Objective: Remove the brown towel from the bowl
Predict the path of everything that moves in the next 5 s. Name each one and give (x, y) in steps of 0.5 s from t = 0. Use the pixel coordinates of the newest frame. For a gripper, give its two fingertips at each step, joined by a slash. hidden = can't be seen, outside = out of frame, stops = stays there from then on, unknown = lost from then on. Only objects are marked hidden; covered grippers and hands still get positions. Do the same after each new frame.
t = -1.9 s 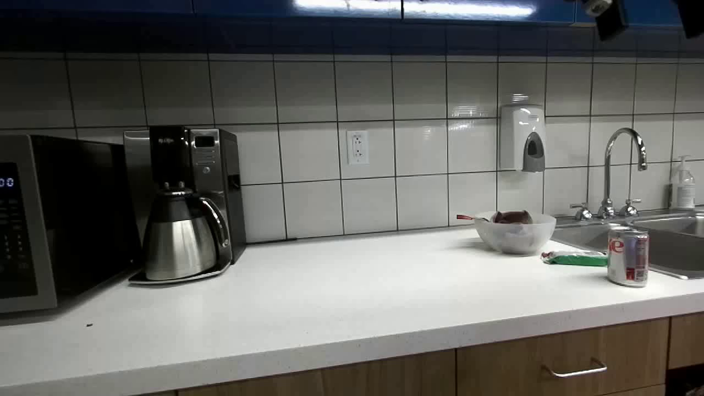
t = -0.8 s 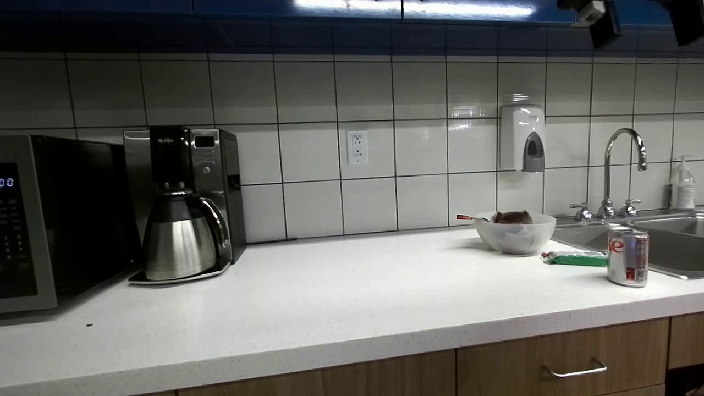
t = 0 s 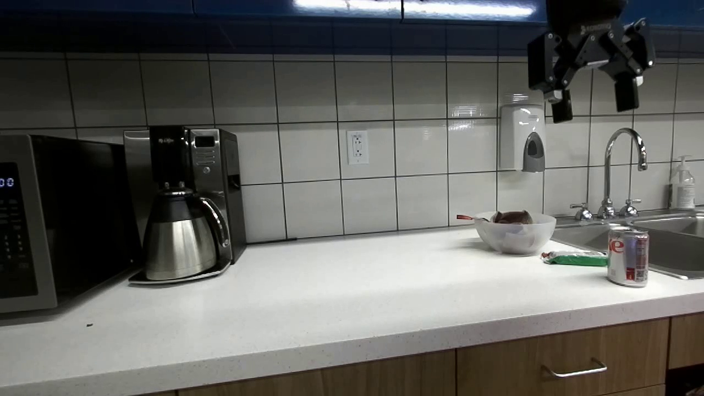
gripper: (622, 110)/(567, 121) (606, 140)/(556, 150) (590, 159)/(544, 167) (582, 173)/(539, 180) (569, 182)/(529, 188) (550, 194)/(513, 199) (534, 203)/(500, 207) (524, 215)/(491, 219) (521, 223)/(490, 227) (531, 231)/(500, 235) (522, 236)/(509, 237)

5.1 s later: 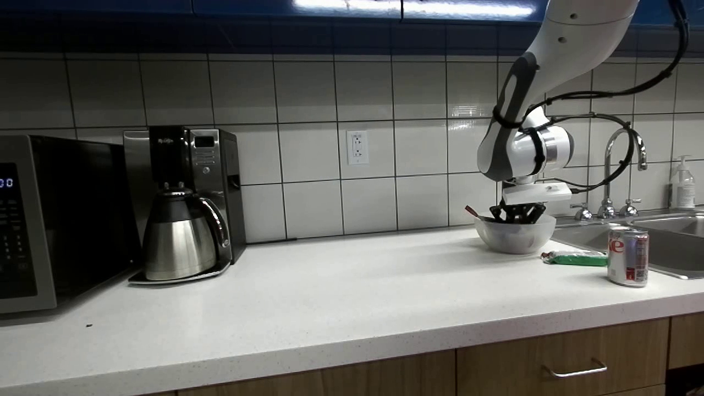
brown towel: (512, 232) (513, 229) (513, 221) (509, 209) (491, 198) (464, 196) (437, 203) (433, 233) (446, 260) (456, 270) (465, 280)
gripper: (521, 236)/(511, 237) (518, 236)/(517, 236) (513, 211)/(512, 211) (505, 188)/(504, 188) (482, 174)/(481, 174) (453, 163)/(452, 163) (429, 165)/(428, 165) (432, 192)/(431, 192) (443, 222)/(442, 222) (458, 245)/(457, 245) (469, 250)/(468, 250)

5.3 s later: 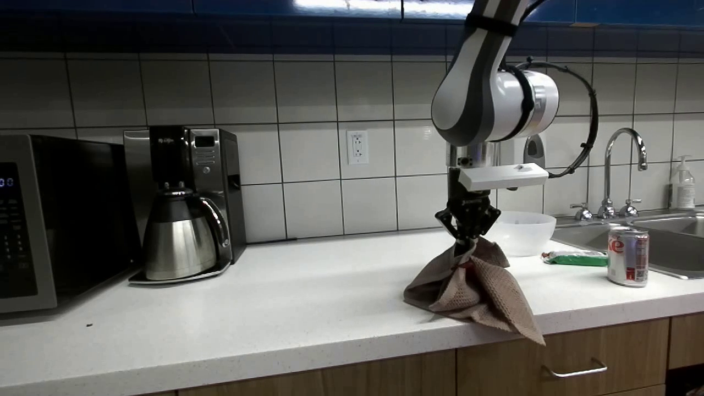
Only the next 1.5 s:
brown towel: (472, 287) (467, 288) (461, 288) (458, 288)
gripper: (466, 255)/(465, 255) (462, 265)/(459, 266) (466, 260)/(444, 265) (466, 243)/(429, 249)

